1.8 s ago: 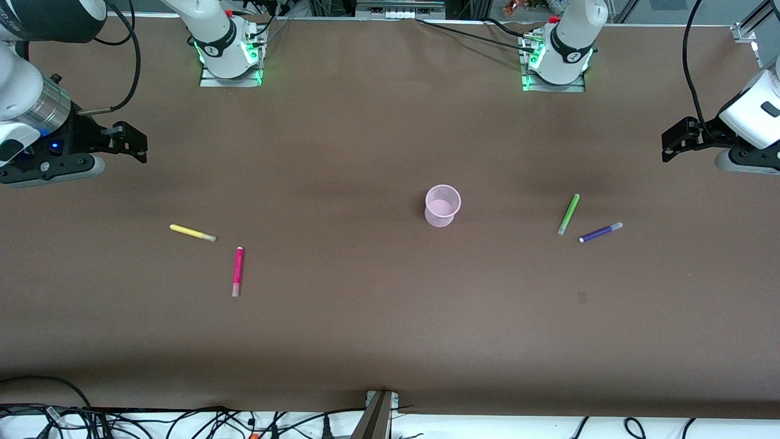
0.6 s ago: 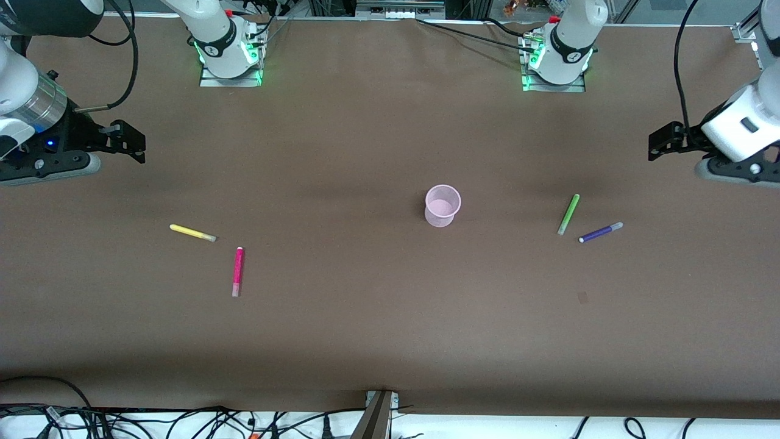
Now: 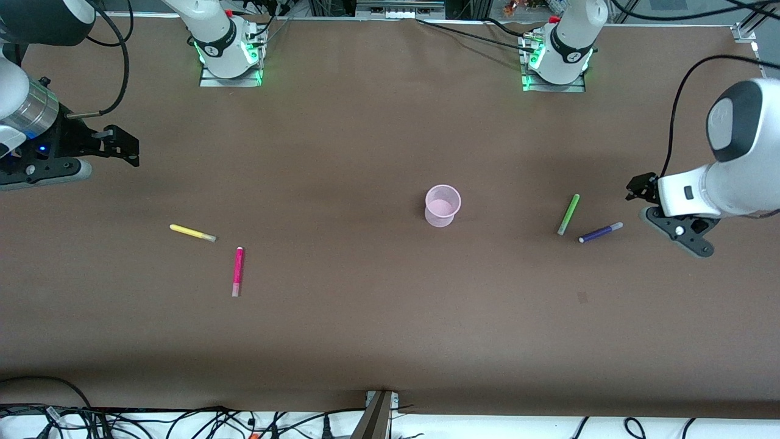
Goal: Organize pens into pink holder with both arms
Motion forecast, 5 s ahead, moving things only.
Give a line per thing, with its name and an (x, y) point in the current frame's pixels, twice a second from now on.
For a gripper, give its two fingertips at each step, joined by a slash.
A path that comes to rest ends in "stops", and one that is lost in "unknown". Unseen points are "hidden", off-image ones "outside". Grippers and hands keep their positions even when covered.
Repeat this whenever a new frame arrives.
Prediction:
purple pen: (601, 232) (601, 232) hidden hidden hidden hidden (551, 224) (480, 202) (465, 203) (450, 203) (437, 204)
robot's left gripper: (631, 196)/(666, 221) (613, 228)/(637, 257) (590, 229)/(609, 256) (581, 230)/(596, 253) (587, 242)/(590, 247) (586, 244)/(589, 250) (537, 227)/(540, 233) (457, 196)/(459, 203) (429, 206)/(430, 214) (421, 203)/(422, 210) (420, 191)/(425, 219)
robot's right gripper: (85, 170)/(135, 163) (92, 170)/(143, 161) (92, 170)/(144, 161) (92, 170)/(144, 161) (98, 173)/(149, 164) (119, 180)/(167, 169) (141, 196)/(186, 192) (185, 227)/(224, 223) (222, 256)/(254, 253) stops

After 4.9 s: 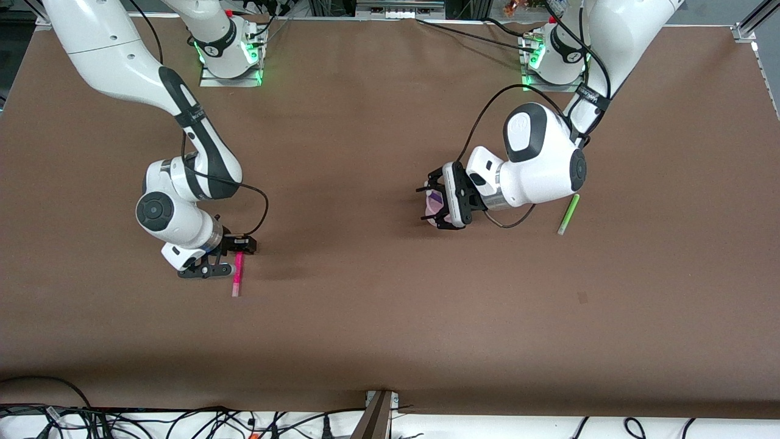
pink pen: (238, 272) (238, 272) (245, 268) (269, 255) (330, 226) (417, 193) (460, 175) (456, 189) (455, 194) (454, 199) (450, 203)
robot's left gripper: (420, 193)/(424, 217) (447, 190)/(457, 227) (498, 199)/(518, 232) (571, 213)/(598, 244) (615, 184)/(651, 212) (647, 156)/(695, 178) (647, 134)/(698, 146) (647, 141)/(698, 151) stops
robot's right gripper: (226, 253)/(250, 251) (231, 253)/(244, 252) (236, 252)/(242, 252) (265, 232)/(271, 233) (341, 199)/(347, 202) (436, 171)/(440, 176) (485, 156)/(487, 161) (480, 172)/(482, 177) (481, 179)/(483, 184) (479, 184)/(481, 190) (479, 184)/(481, 196)

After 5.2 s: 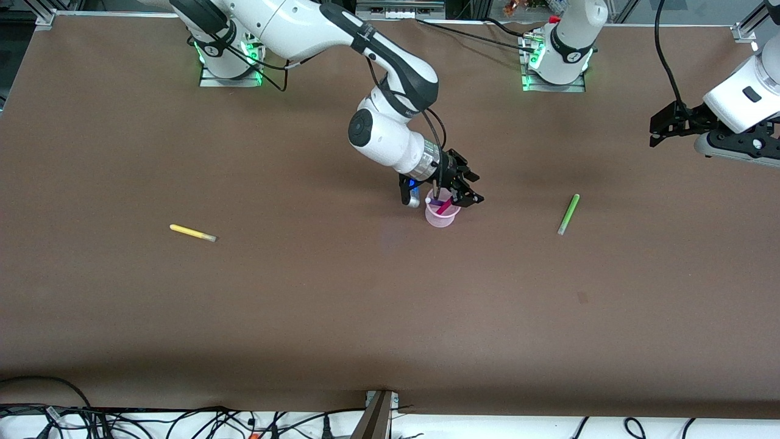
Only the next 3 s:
robot's right gripper: (477, 181)/(481, 200) (466, 182)/(475, 210) (415, 193)/(438, 217) (318, 216)/(349, 229) (238, 195)/(279, 195) (169, 178)/(212, 172) (129, 162)/(175, 155)

